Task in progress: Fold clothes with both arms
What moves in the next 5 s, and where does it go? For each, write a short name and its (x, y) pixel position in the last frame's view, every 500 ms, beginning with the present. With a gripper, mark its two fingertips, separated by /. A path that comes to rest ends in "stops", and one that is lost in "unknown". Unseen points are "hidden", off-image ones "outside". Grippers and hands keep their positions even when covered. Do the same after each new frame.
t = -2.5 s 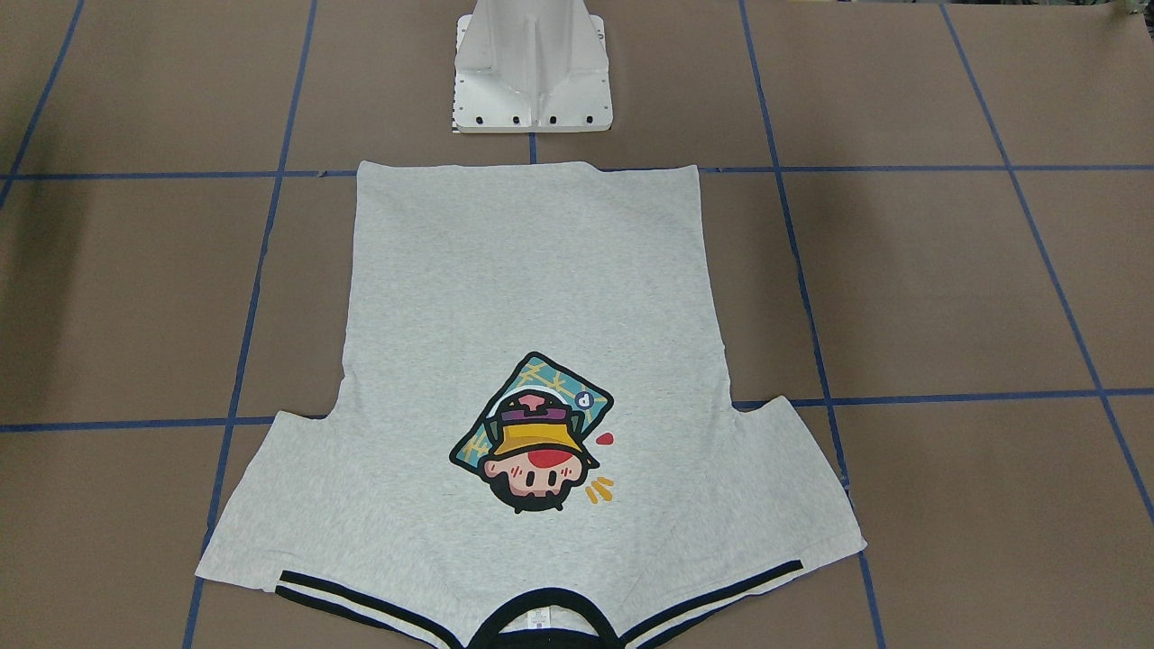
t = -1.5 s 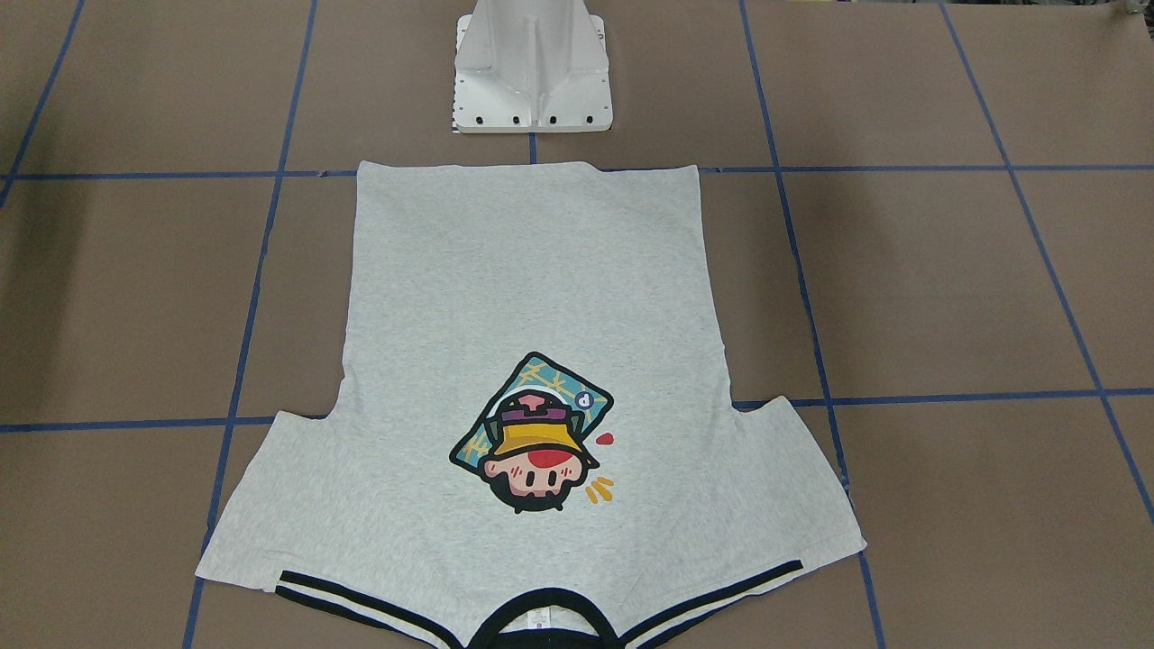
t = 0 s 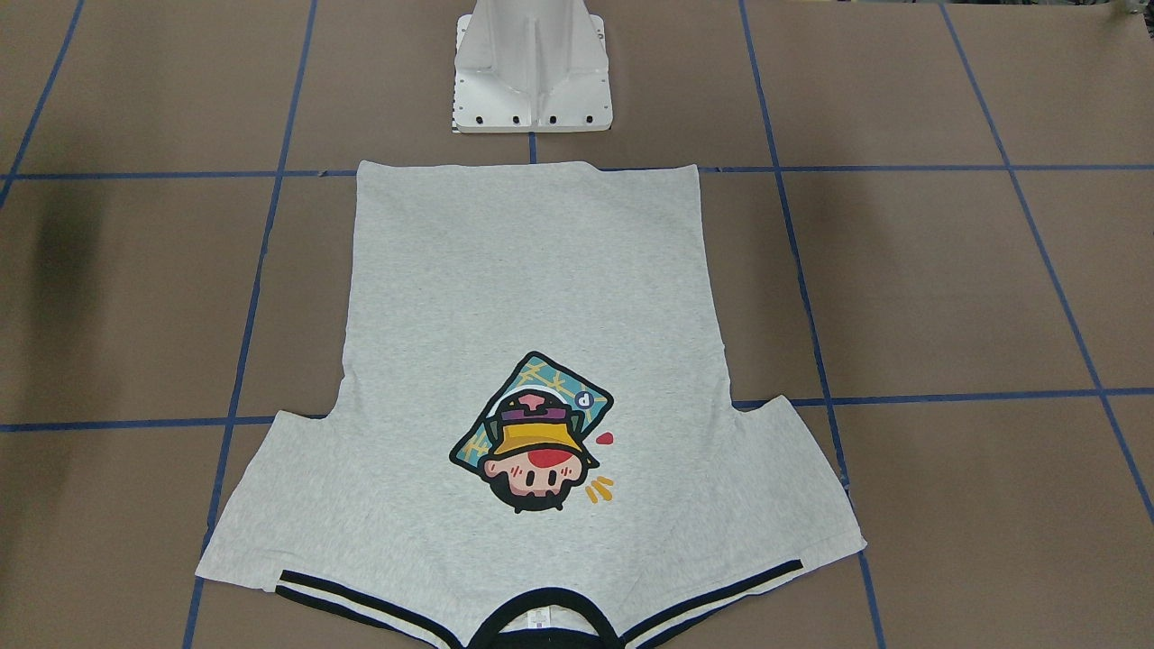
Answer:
robot's right gripper: (3, 396)/outside (122, 502)/(49, 499) (198, 554)/(127, 549) (227, 566)/(159, 560) (237, 567)/(176, 561) (226, 572)/(192, 569) (224, 576)/(223, 576) (321, 543)/(320, 543) (369, 562)/(368, 561) (378, 574)/(378, 574) (418, 571)/(368, 565)

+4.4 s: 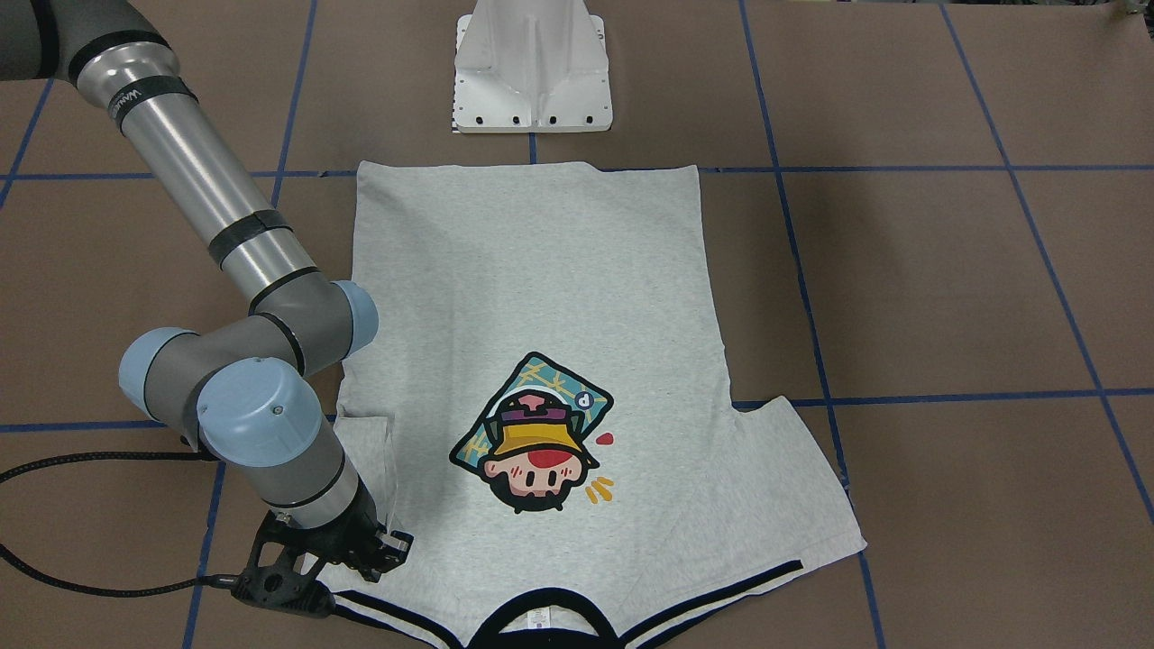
robot's left gripper: outside outside (1103, 328)/(1032, 312) (982, 417)/(914, 407) (951, 508)/(896, 502) (909, 537)/(865, 532) (877, 537)/(843, 533) (866, 537)/(842, 534) (849, 538)/(847, 538) (787, 534)/(786, 534) (678, 518)/(676, 518)
robot's right gripper: (376, 575)/(375, 575) (408, 574)/(371, 569) (409, 521)/(336, 511) (307, 411)/(239, 405) (257, 352)/(193, 348) (245, 338)/(181, 334) stops

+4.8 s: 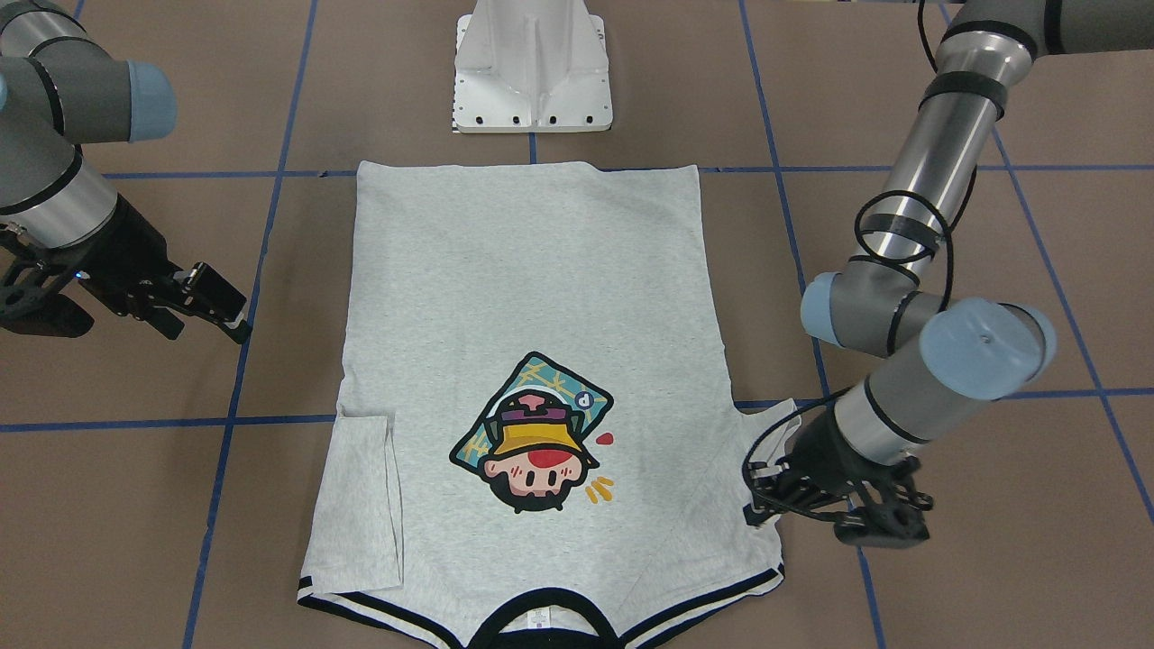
robot's left gripper: (706, 512)/(704, 512) (674, 533)/(673, 533) (678, 539)/(668, 539) (686, 485)/(646, 481) (698, 364)/(656, 351) (709, 315)/(668, 301) (702, 310)/(661, 295) (702, 310)/(662, 297) (702, 311)/(662, 297) (703, 311)/(662, 297) (699, 301)/(659, 290)
robot's right gripper: (246, 340)/(182, 336) (248, 341)/(185, 337) (264, 339)/(200, 336) (325, 322)/(266, 313) (387, 226)/(338, 208) (393, 184)/(354, 162) (380, 180)/(348, 156) (384, 180)/(352, 155) (382, 182)/(352, 159) (375, 182)/(360, 170) (363, 172)/(362, 171)

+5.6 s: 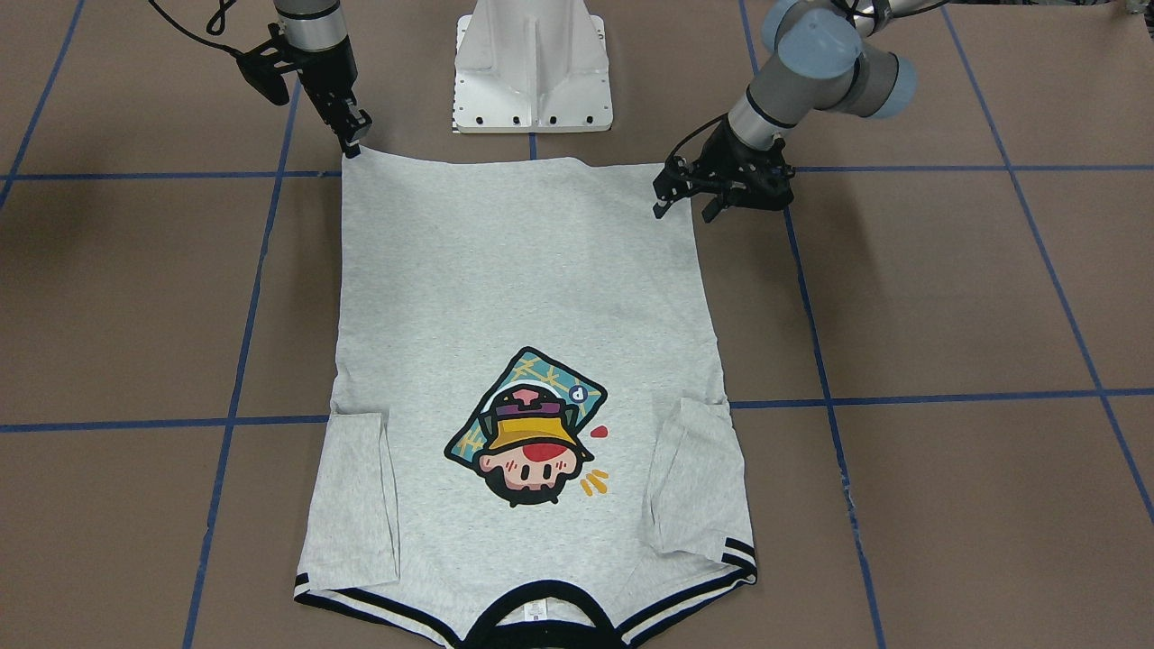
grey printed T-shirt: (525, 413) (523, 411) (522, 408) (519, 402) (516, 392) (512, 380) (509, 363) (512, 404) (514, 435) (516, 441) (517, 448)
robot's left gripper: (703, 206)/(658, 202) (691, 160)/(651, 160) (688, 159)/(652, 160) (683, 161)/(655, 162) (669, 161)/(668, 161) (653, 114)/(652, 114) (655, 94)/(655, 94) (678, 234)/(678, 234) (724, 362)/(724, 362) (742, 448)/(741, 449) (740, 484)/(739, 485)
robot's right gripper: (351, 157)/(350, 156) (347, 155)/(346, 154) (345, 156)/(344, 155) (346, 155)/(344, 155) (345, 156)/(344, 155) (326, 134)/(325, 133) (314, 140)/(313, 139) (341, 260)/(340, 259) (315, 375)/(314, 374) (309, 466)/(308, 465) (309, 496)/(308, 495)

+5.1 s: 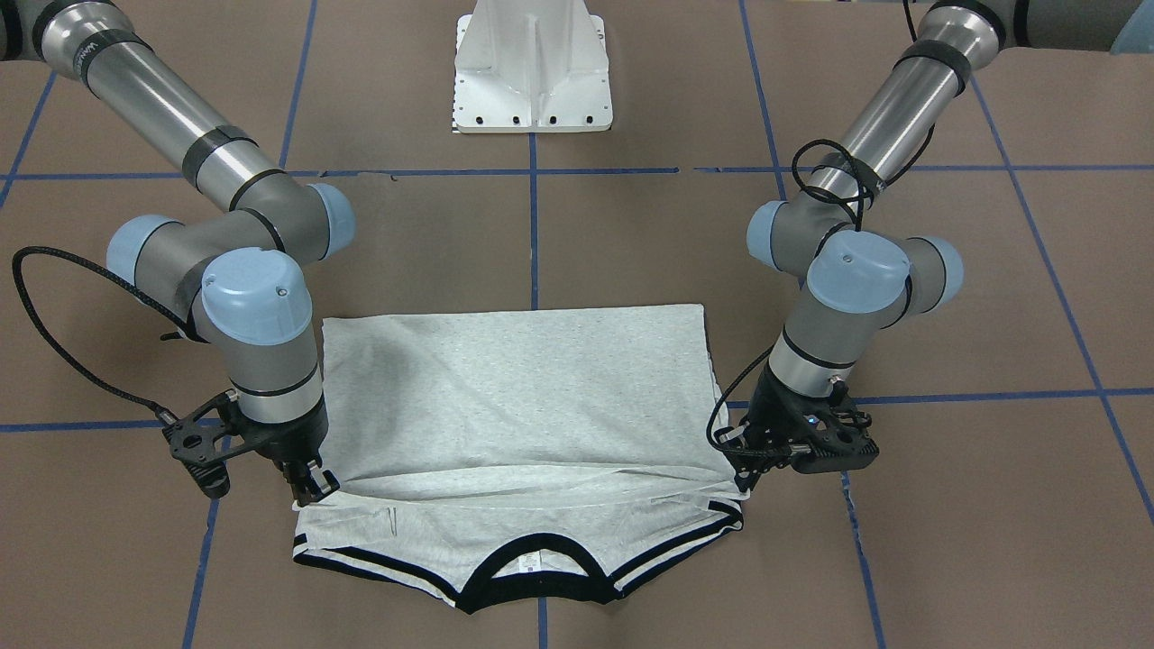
grey printed T-shirt: (517, 449) (519, 451) (521, 451) (521, 451) (521, 451) (521, 451) (520, 450) (519, 449) (486, 393) (460, 335) (451, 287)
robot's left gripper: (742, 488)/(741, 488) (751, 495)/(747, 495) (790, 505)/(756, 505) (807, 489)/(770, 488) (807, 479)/(771, 479) (807, 478)/(771, 478) (806, 478)/(770, 478) (804, 478)/(768, 477) (794, 454)/(758, 452) (737, 360)/(702, 356) (667, 254)/(633, 251)
robot's right gripper: (307, 501)/(306, 500) (308, 521)/(306, 519) (323, 531)/(296, 501) (316, 417)/(281, 380) (346, 364)/(313, 330) (346, 354)/(316, 324) (342, 349)/(324, 329) (330, 328)/(329, 327) (328, 264)/(327, 263) (361, 135)/(360, 134) (387, 51)/(385, 50)

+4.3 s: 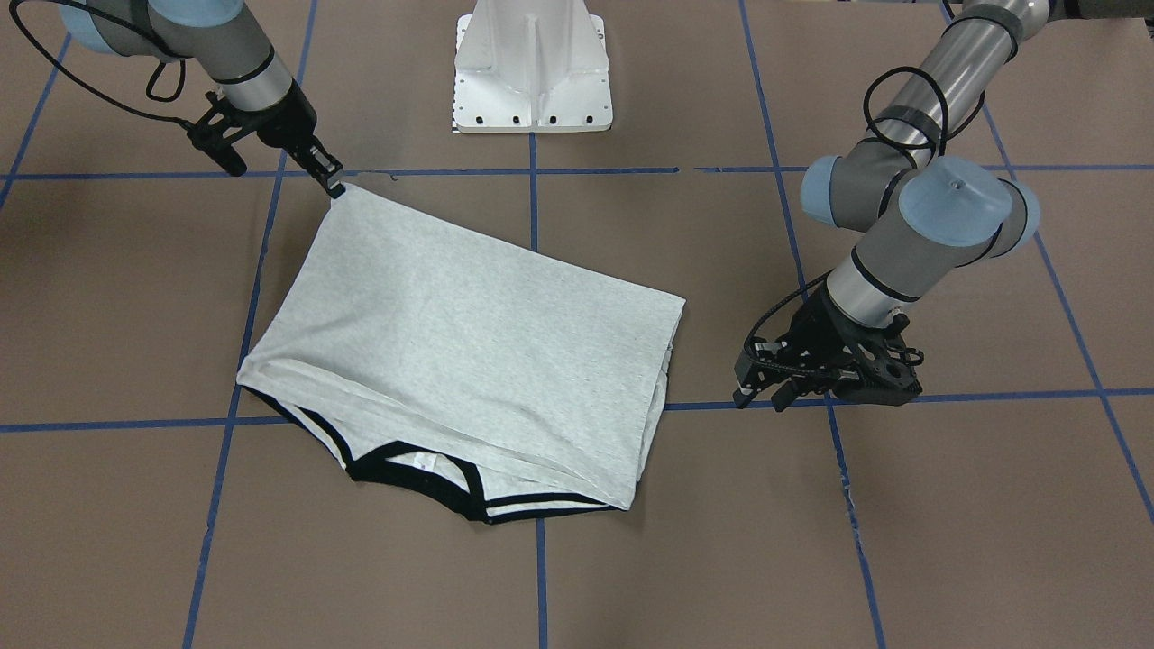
grey printed T-shirt: (465, 359) (455, 310) (446, 262) (438, 225) (438, 225) (445, 230) (454, 236) (480, 275) (514, 329) (527, 350) (539, 370)
robot's left gripper: (774, 411)/(739, 408) (701, 302)/(665, 298) (650, 224)/(614, 222) (638, 210)/(604, 213) (639, 221)/(609, 225) (639, 233)/(620, 236) (641, 250)/(641, 250) (674, 333)/(674, 333) (685, 469)/(684, 469) (701, 507)/(670, 512) (701, 451)/(668, 453)
robot's right gripper: (339, 197)/(338, 196) (381, 78)/(380, 78) (393, 61)/(376, 49) (364, 137)/(333, 106) (325, 177)/(300, 143) (322, 183)/(297, 148) (323, 183)/(299, 149) (334, 181)/(309, 148) (370, 182)/(344, 152) (415, 200)/(386, 171) (470, 209)/(437, 179)

